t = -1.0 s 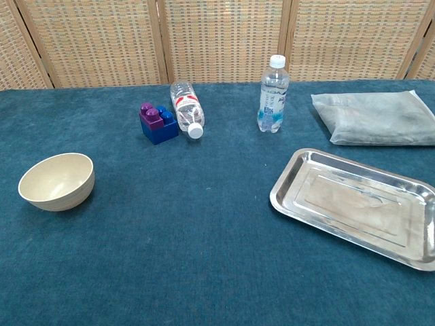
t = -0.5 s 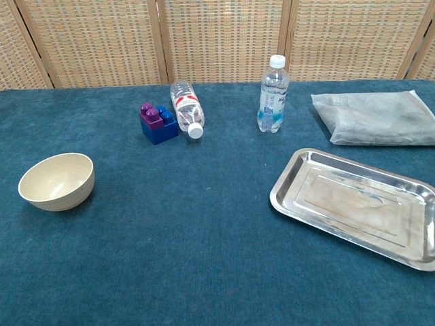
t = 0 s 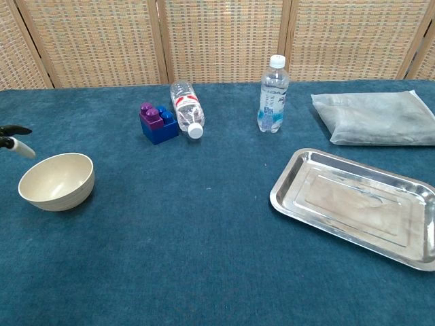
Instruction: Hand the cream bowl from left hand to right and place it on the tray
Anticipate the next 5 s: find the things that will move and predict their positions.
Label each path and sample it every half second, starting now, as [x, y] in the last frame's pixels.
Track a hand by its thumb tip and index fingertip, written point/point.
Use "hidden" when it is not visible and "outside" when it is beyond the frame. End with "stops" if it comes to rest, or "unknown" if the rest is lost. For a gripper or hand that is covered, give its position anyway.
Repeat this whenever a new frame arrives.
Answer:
cream bowl: [57, 182] [58, 181] [87, 164] [160, 151] [228, 164] [228, 173] [228, 173] [228, 173] [227, 171] [223, 163] [259, 143]
left robot hand: [0, 196]/[33, 156] [31, 202]/[45, 191] [58, 179]/[62, 173] [129, 159]/[134, 152] [195, 172]/[208, 151] [172, 181]/[213, 107] outside outside outside outside outside
right robot hand: outside outside outside outside outside outside [395, 166]/[335, 113] [301, 189]/[252, 155] [262, 196]/[231, 173] [246, 187]/[242, 177] [282, 169]/[283, 159]

